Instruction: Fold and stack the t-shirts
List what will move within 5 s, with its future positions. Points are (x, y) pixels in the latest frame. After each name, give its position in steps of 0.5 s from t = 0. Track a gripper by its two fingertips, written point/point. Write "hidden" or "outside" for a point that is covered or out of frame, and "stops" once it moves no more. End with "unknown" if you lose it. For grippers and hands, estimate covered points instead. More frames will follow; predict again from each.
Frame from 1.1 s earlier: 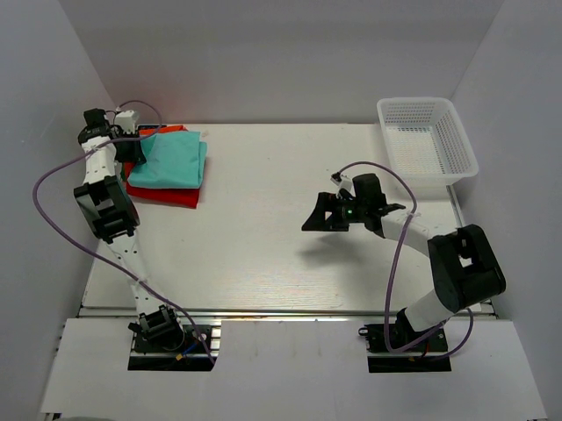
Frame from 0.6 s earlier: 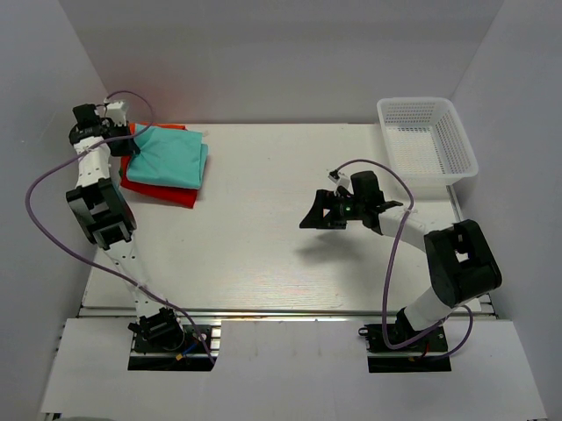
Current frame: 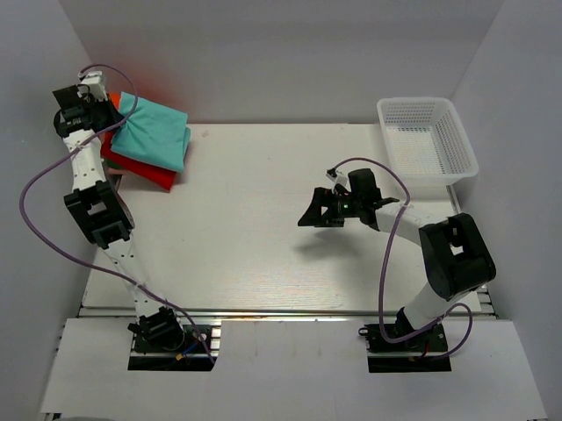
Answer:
robot's left gripper: (122, 119)/(123, 119) (126, 133)/(127, 133) (125, 126)/(126, 126) (120, 120)/(121, 120) (94, 117)/(116, 109) (108, 122)/(132, 114) (128, 118)/(154, 112) (119, 142)/(139, 132) (116, 143)/(134, 130) (116, 148)/(134, 134) (111, 129)/(133, 115)
robot's right gripper: (298, 223)/(314, 224) (298, 221)/(313, 222) (295, 219)/(310, 221) (291, 214)/(306, 216) (291, 215)/(306, 218) (290, 219)/(304, 221) (290, 224)/(304, 225) (290, 227)/(303, 228) (290, 227)/(303, 228) (289, 230)/(302, 228) (285, 236)/(297, 233)

